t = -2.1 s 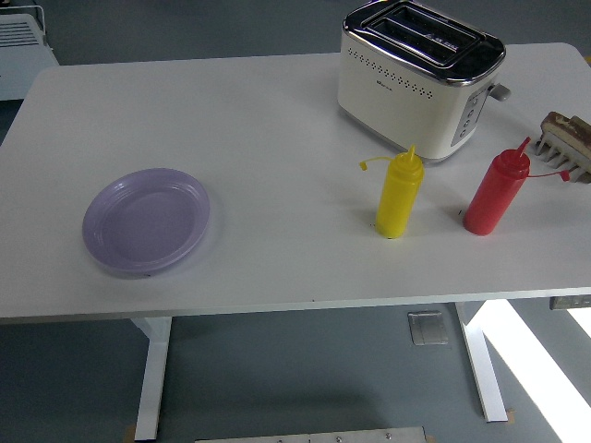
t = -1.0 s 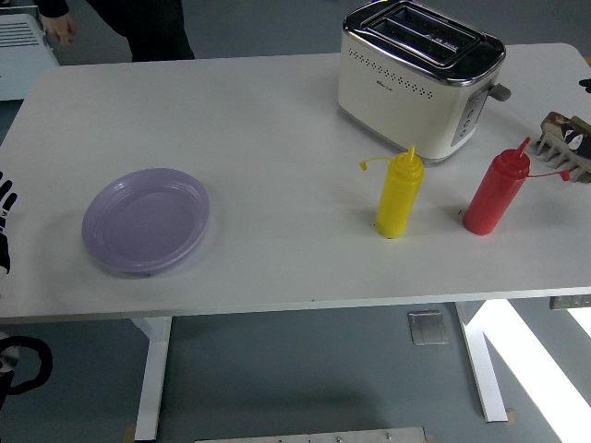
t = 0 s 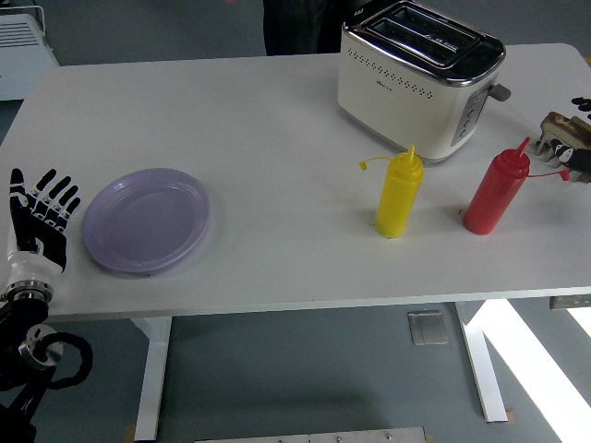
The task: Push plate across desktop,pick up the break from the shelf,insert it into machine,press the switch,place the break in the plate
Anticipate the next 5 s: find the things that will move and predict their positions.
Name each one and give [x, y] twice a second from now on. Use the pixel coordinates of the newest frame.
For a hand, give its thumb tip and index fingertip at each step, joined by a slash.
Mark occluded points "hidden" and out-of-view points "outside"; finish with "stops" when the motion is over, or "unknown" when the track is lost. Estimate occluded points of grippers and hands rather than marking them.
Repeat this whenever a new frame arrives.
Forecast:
purple plate: [146, 221] [146, 221] [172, 227] [185, 229] [204, 232] [224, 236] [234, 239] [243, 242] [248, 245] stops
slice of bread: [570, 141] [570, 141] [569, 143] [569, 143] [570, 138] [570, 128] [570, 104] [564, 67] [543, 31] [510, 9] [475, 0]
left robot hand: [17, 170]/[54, 171] [43, 170]/[79, 172] [76, 169]/[112, 171] [91, 168]/[126, 171] [110, 168]/[146, 171] [131, 168]/[168, 172] [143, 167]/[181, 172] [154, 167]/[193, 173] [151, 163]/[190, 169] [101, 149]/[142, 151] [32, 138]/[76, 133]
right robot hand: [553, 141]/[573, 102] [553, 145]/[571, 108] [557, 138]/[564, 121] [561, 137]/[566, 123] [568, 129]/[572, 116] [578, 114]/[580, 103] [587, 87]/[589, 76] [588, 46]/[589, 35] [572, 9]/[574, 3] [540, 0]/[542, 0] [502, 0]/[504, 0]
human hand: outside [253, 11]/[248, 17] [243, 22]/[240, 29] [262, 19]/[260, 26] stops

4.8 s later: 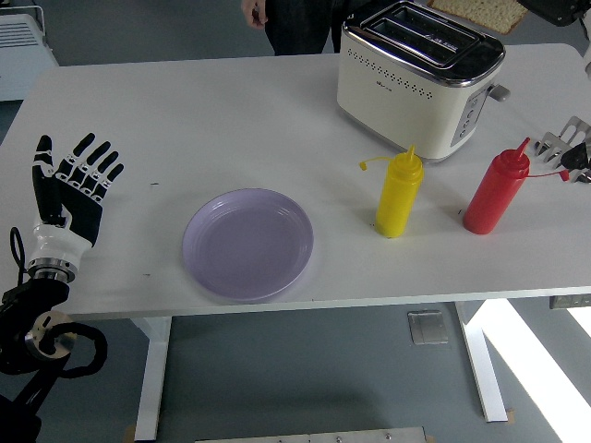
slice of bread: [485, 0] [460, 0] [440, 4] [431, 16] [427, 25] [416, 33] [405, 39] stops
left robot hand: [45, 137]/[92, 135] [13, 141]/[52, 131] [0, 138]/[18, 125] [0, 134]/[9, 121] [0, 129]/[5, 114] [0, 124]/[6, 110] [0, 124]/[6, 109] [0, 130]/[1, 114] [0, 139]/[0, 124] [0, 146]/[0, 131] [0, 148]/[0, 131]
right robot hand: [514, 0]/[516, 0] [483, 0]/[485, 0] [455, 0]/[459, 0] [440, 0]/[445, 0] [431, 0]/[435, 0] [413, 4]/[418, 0] [408, 24]/[408, 6] [405, 10]/[406, 1] [554, 34]/[554, 15] [556, 52]/[547, 41] [520, 82]/[508, 76]

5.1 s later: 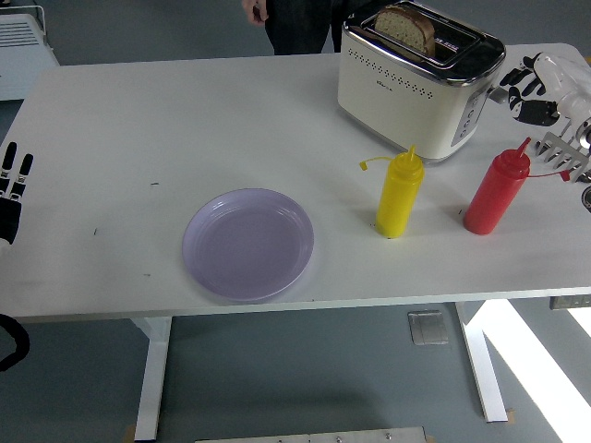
slice of bread: [404, 42] [403, 49] [403, 57] [403, 58] [403, 54] [404, 42] stops
gray toaster lever: [499, 94] [492, 107] [486, 118] [483, 123] [487, 115] [499, 95] [499, 95] [499, 95] hidden hidden hidden
right robot hand: [513, 89]/[501, 83] [500, 104]/[486, 102] [491, 118]/[479, 115] [489, 123]/[476, 121] [497, 111]/[484, 108] [522, 45]/[512, 43] [493, 7]/[486, 0] [430, 15]/[421, 0] [404, 14]/[401, 0] [387, 26]/[394, 3] [395, 34]/[400, 7]
human hand: [265, 18]/[262, 25] outside outside outside outside [158, 13]/[153, 21] [125, 10]/[118, 18] outside outside outside outside

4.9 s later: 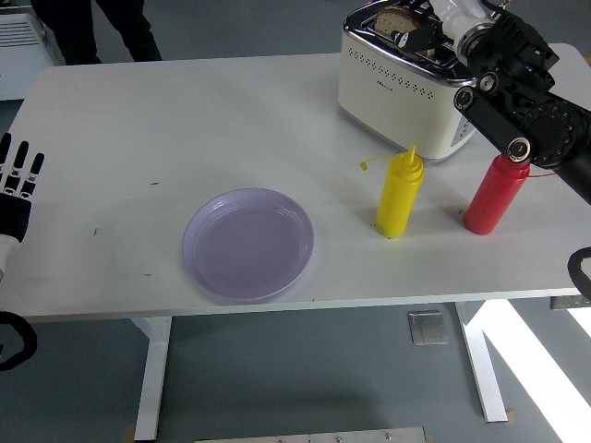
slice of bread: [404, 42] [404, 42] [404, 39] [410, 23] [423, 3] hidden [397, 0] [323, 44] [261, 166] [259, 222] [263, 224]
right robot hand: [393, 34]/[399, 6] [400, 31]/[403, 8] [404, 23]/[406, 6] [408, 0]/[412, 0] [425, 0]/[428, 0] outside outside [356, 0]/[347, 0] [272, 120]/[262, 101] [262, 181]/[252, 166] [268, 184]/[257, 170]

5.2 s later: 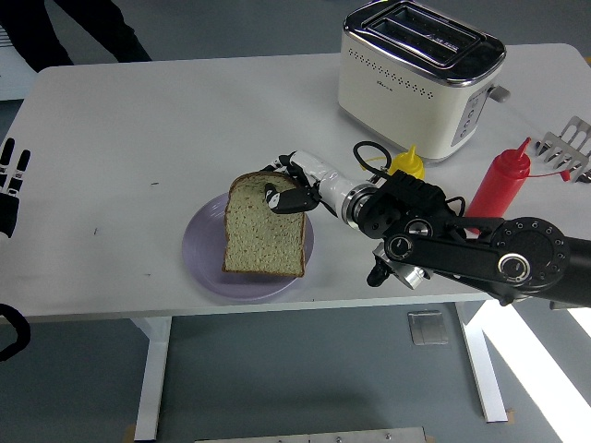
slice of bread: [265, 225] [250, 221] [247, 235] [244, 238] [239, 239] [237, 240] [240, 240] stops
right robot hand: [270, 186]/[260, 172] [256, 180]/[247, 165] [249, 196]/[240, 182] [245, 201]/[235, 186] [236, 202]/[234, 186] [216, 208]/[225, 186] [212, 180]/[218, 158] [223, 114]/[226, 85] [314, 33]/[314, 13] [467, 0]/[464, 0] [554, 2]/[554, 0]

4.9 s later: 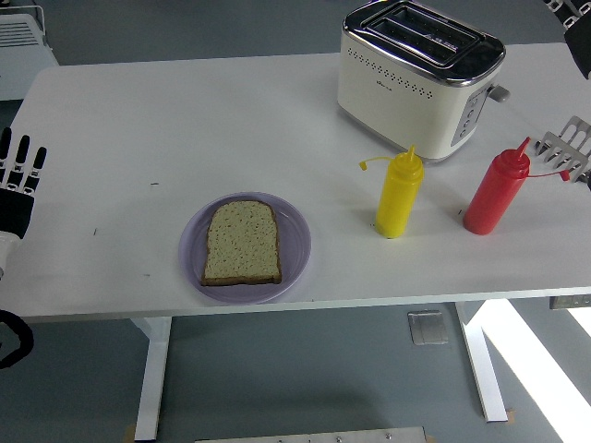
right robot hand: [545, 0]/[545, 0] [589, 9]/[589, 0] [589, 55]/[589, 42] [589, 65]/[589, 52] [589, 63]/[589, 49] [589, 63]/[589, 49] [589, 63]/[589, 50] [589, 63]/[589, 49] [589, 66]/[589, 51] [589, 67]/[589, 53] [589, 75]/[589, 60]

